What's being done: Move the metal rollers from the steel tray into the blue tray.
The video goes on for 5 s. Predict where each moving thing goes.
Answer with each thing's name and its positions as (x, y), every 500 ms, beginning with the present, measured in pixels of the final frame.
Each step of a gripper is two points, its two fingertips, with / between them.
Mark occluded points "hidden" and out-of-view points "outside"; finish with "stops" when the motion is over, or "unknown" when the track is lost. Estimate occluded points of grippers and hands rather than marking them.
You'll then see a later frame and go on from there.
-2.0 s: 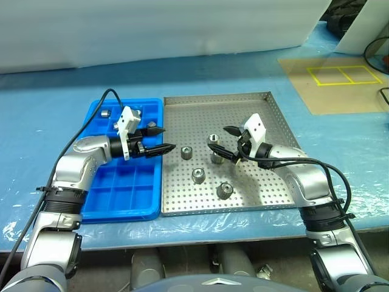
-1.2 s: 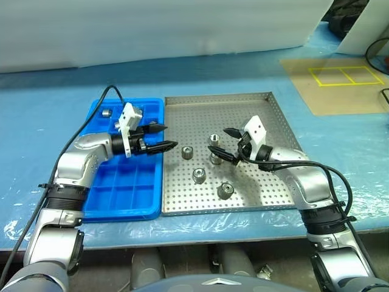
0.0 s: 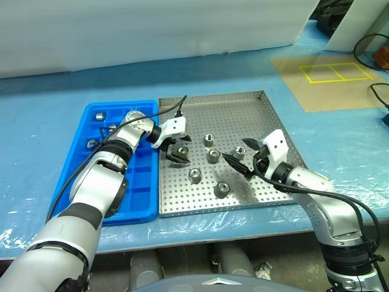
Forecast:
metal roller: (183, 153) (180, 153) (181, 154) (162, 144) (139, 131) (89, 158) (95, 165) (106, 162) (101, 163) hidden (80, 180)
metal roller: (195, 176) (193, 176) (194, 174) (196, 175) (199, 176) (208, 177) (215, 177) (213, 176) (211, 176) (199, 175) (195, 175)
metal roller: (222, 190) (219, 189) (220, 187) (222, 189) (226, 191) (234, 195) (241, 195) (238, 195) (237, 194) (225, 190) (221, 188)
metal roller: (213, 156) (209, 156) (210, 155) (214, 156) (218, 157) (227, 159) (235, 161) (233, 160) (231, 159) (217, 156) (211, 156)
metal roller: (239, 153) (236, 152) (237, 151) (240, 153) (244, 155) (253, 159) hidden hidden (257, 160) (243, 154) (238, 152)
blue compartment tray: (111, 162) (108, 163) (109, 162) (113, 161) (117, 159) (128, 153) (139, 150) (136, 151) (134, 151) (117, 158) (110, 161)
left gripper: (191, 141)/(191, 162) (188, 144)/(187, 165) (189, 150)/(188, 163) (170, 138)/(171, 151) (146, 124)/(150, 138) (94, 149)/(103, 161) (99, 156)/(109, 166) (99, 146)/(114, 159) (141, 135)/(150, 150) (185, 141)/(188, 158) (198, 156)/(196, 174)
right gripper: (242, 139)/(222, 154) (230, 141)/(213, 160) (234, 142)/(216, 160) (219, 132)/(204, 152) (201, 120)/(190, 144) (174, 130)/(171, 156) (170, 132)/(168, 158) (174, 136)/(171, 162) (189, 131)/(182, 155) (219, 139)/(206, 159) (234, 145)/(218, 164)

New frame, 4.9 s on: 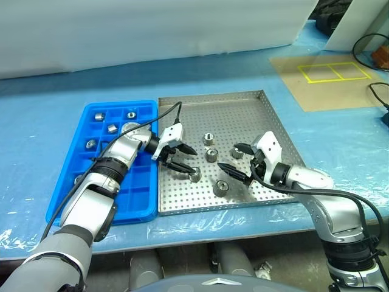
metal roller: (80, 180) (79, 181) (79, 181) (80, 180) (81, 178) (87, 174) (94, 169) (98, 166) hidden (75, 184) (73, 187)
metal roller: (195, 175) (194, 175) (187, 168) (169, 151) (151, 135) (134, 137) (128, 144) (125, 149) hidden (103, 162) (100, 164)
metal roller: (221, 189) (220, 188) (220, 188) (221, 189) (222, 189) (227, 191) (232, 193) (235, 193) (232, 192) (223, 189) (217, 187)
metal roller: (211, 156) (211, 155) (211, 155) (213, 155) (214, 156) (220, 157) (226, 158) (229, 159) (226, 158) (215, 155) (207, 155)
metal roller: (208, 139) (208, 139) (208, 139) (209, 139) (210, 139) hidden hidden hidden (222, 140) (211, 139) (203, 139)
metal roller: (238, 152) (237, 152) (237, 151) hidden hidden hidden hidden hidden (250, 156) (240, 152) (233, 150)
blue compartment tray: (110, 161) (109, 162) (109, 162) (110, 161) (112, 160) (119, 158) (126, 155) (131, 153) (125, 154) (112, 161) (104, 166)
left gripper: (198, 154)/(196, 172) (201, 165)/(197, 183) (195, 163)/(192, 179) (177, 146)/(176, 161) (159, 129)/(160, 143) (137, 127)/(143, 142) (129, 130)/(139, 145) (126, 130)/(139, 145) (169, 118)/(179, 135) (210, 129)/(214, 148) (223, 138)/(224, 159)
right gripper: (233, 145)/(217, 164) (237, 146)/(220, 163) (235, 145)/(218, 162) (221, 138)/(207, 157) (207, 131)/(196, 152) (188, 129)/(181, 152) (179, 129)/(174, 153) (173, 128)/(169, 154) (208, 124)/(197, 145) (240, 129)/(222, 146) (252, 139)/(232, 156)

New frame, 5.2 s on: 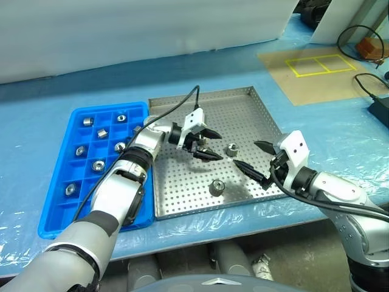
metal roller: (71, 189) (72, 189) (67, 192) (67, 193) (66, 195) (67, 195) (65, 196) (63, 200) (64, 203) (60, 207) hidden
metal roller: (98, 165) (99, 165) (95, 168) (94, 169) (93, 170) (93, 170) (92, 171) (90, 174) (91, 177) (86, 180) hidden
metal roller: (216, 188) (217, 187) (213, 187) (213, 186) (213, 186) (213, 186) (212, 186) (210, 186) (210, 185) (205, 187) (171, 151)
metal roller: (207, 156) (207, 156) (203, 154) hidden hidden hidden hidden hidden hidden (195, 156) (204, 158)
metal roller: (202, 139) (202, 138) (198, 138) (197, 138) (196, 139) (196, 138) (195, 139) (192, 139) (191, 141) (189, 141) (193, 141)
metal roller: (232, 150) (232, 150) (228, 148) (227, 148) (226, 148) (226, 148) (225, 148) (222, 148) (221, 148) (219, 148) (230, 151)
blue compartment tray: (102, 168) (103, 167) (98, 170) (98, 172) (97, 173) (97, 173) (96, 174) (94, 176) (95, 179) (91, 183) (101, 175)
left gripper: (222, 137)/(224, 158) (215, 155)/(213, 179) (212, 165)/(207, 190) (222, 174)/(219, 199) (229, 174)/(228, 198) (230, 172)/(230, 198) (226, 173)/(227, 197) (222, 172)/(226, 195) (221, 179)/(223, 194) (218, 184)/(219, 196) (184, 146)/(185, 159)
right gripper: (253, 142)/(233, 160) (245, 157)/(224, 176) (241, 175)/(223, 195) (247, 170)/(229, 189) (252, 171)/(234, 190) (252, 178)/(233, 198) (250, 185)/(231, 206) (250, 187)/(231, 207) (253, 180)/(233, 200) (252, 169)/(233, 190) (224, 144)/(212, 166)

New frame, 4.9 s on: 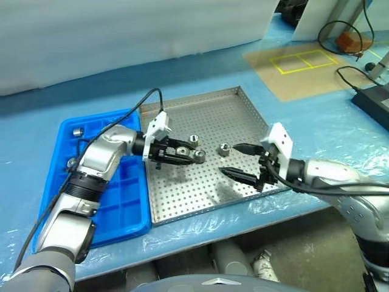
metal roller: hidden (96, 175) (106, 165) (104, 166) hidden hidden hidden hidden hidden hidden (102, 165)
metal roller: hidden (123, 158) (131, 150) (131, 150) (129, 152) hidden hidden hidden hidden hidden (129, 150)
metal roller: (182, 153) (128, 144) (110, 177) (109, 186) (111, 192) (112, 196) (111, 194) (114, 195) (114, 193) stops
metal roller: (199, 157) (227, 161) (234, 161) (234, 161) (233, 161) (231, 160) (232, 162) (234, 164) (207, 160) (180, 157) (152, 156)
metal roller: (193, 141) hidden hidden hidden hidden (227, 144) (226, 142) (226, 142) (228, 143) (230, 143) (232, 143)
metal roller: (224, 150) (253, 159) hidden hidden hidden hidden hidden hidden hidden hidden (263, 161)
blue compartment tray: (94, 179) (126, 159) (137, 154) (136, 155) (134, 155) (132, 155) (129, 156) (129, 156) (131, 155) (133, 155) (135, 154)
left gripper: (195, 148)/(196, 161) (139, 136)/(144, 148) (122, 167)/(128, 180) (117, 174)/(124, 189) (141, 156)/(151, 177) (163, 149)/(171, 173) (167, 153)/(173, 178) (165, 153)/(173, 177) (144, 156)/(154, 179) (124, 159)/(134, 182) (107, 162)/(119, 184)
right gripper: (232, 147)/(218, 169) (190, 134)/(186, 158) (169, 141)/(170, 168) (167, 139)/(169, 167) (191, 138)/(188, 162) (210, 141)/(203, 163) (227, 153)/(220, 173) (227, 157)/(219, 175) (198, 154)/(193, 170) (170, 151)/(167, 165) (142, 151)/(141, 164)

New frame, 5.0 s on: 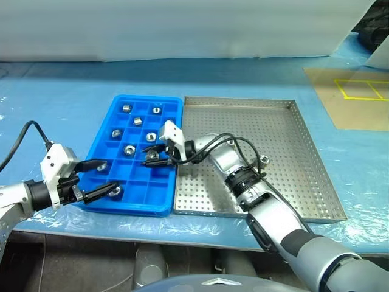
metal roller: (102, 165) (105, 164) (108, 162) hidden hidden hidden (89, 173) (99, 168) (107, 163) (105, 164) (101, 166)
metal roller: (129, 150) (133, 149) (134, 148) hidden hidden (117, 153) hidden (125, 151) (134, 148) (134, 148) hidden
metal roller: (114, 191) (117, 191) (116, 192) (108, 197) (106, 198) (105, 199) (105, 199) (111, 195) (119, 190) (117, 190) (109, 196)
metal roller: (152, 156) (148, 164) (143, 169) (135, 171) hidden hidden (129, 174) (137, 171) (145, 167) (143, 167) (135, 171)
metal roller: (232, 143) (234, 144) (231, 144) (223, 142) (221, 141) (216, 140) (205, 136) (156, 137) (159, 146) (167, 150) (166, 151)
metal roller: (263, 161) (264, 163) (260, 161) (253, 158) hidden hidden hidden (258, 160) (264, 163) (264, 163) hidden
blue compartment tray: (135, 154) (138, 153) (135, 154) (126, 157) (123, 157) (122, 158) (122, 158) (130, 155) (139, 153) (137, 153) (127, 157)
left gripper: (107, 162)/(119, 184) (109, 159)/(123, 181) (134, 152)/(146, 175) (163, 150)/(169, 172) (165, 152)/(171, 175) (163, 150)/(169, 172) (157, 143)/(164, 165) (123, 144)/(135, 164) (127, 150)/(140, 172) (141, 143)/(154, 164) (172, 143)/(178, 165)
right gripper: (142, 151)/(141, 164) (136, 147)/(133, 167) (169, 124)/(160, 143) (215, 118)/(201, 132) (214, 129)/(200, 143) (209, 130)/(197, 141) (198, 129)/(190, 137) (146, 130)/(142, 142) (146, 139)/(145, 153) (167, 132)/(160, 151) (207, 134)/(197, 150)

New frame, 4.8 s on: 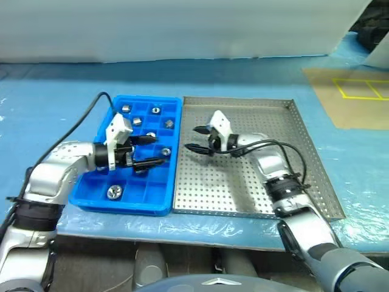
metal roller: (114, 192) (101, 202) (100, 205) (100, 205) (100, 206) (100, 206) (102, 204) (106, 200) (111, 195) (108, 191) (110, 188)
metal roller: (140, 169) (126, 175) (124, 177) (123, 177) (123, 178) (123, 178) (126, 177) (132, 174) (138, 171) (138, 168) (139, 167)
metal roller: hidden hidden (249, 148) (249, 148) (249, 148) (249, 148) (233, 149) (206, 150) (184, 153) (172, 153) (162, 168)
blue compartment tray: (134, 154) (117, 161) (114, 162) (114, 162) (114, 163) (113, 163) (117, 162) (124, 159) (131, 155) (134, 153) (135, 152)
left gripper: (157, 139)/(167, 160) (193, 148)/(195, 172) (194, 150)/(196, 173) (195, 152)/(196, 174) (194, 152)/(195, 175) (193, 153)/(194, 176) (178, 155)/(180, 179) (154, 160)/(157, 185) (134, 175)/(140, 203) (132, 175)/(142, 203) (130, 174)/(141, 201)
right gripper: (193, 129)/(184, 145) (227, 142)/(215, 156) (236, 137)/(222, 147) (242, 136)/(227, 145) (244, 138)/(229, 148) (243, 140)/(234, 146) (224, 143)/(219, 148) (193, 146)/(192, 154) (168, 153)/(170, 162) (156, 155)/(160, 164) (148, 160)/(152, 173)

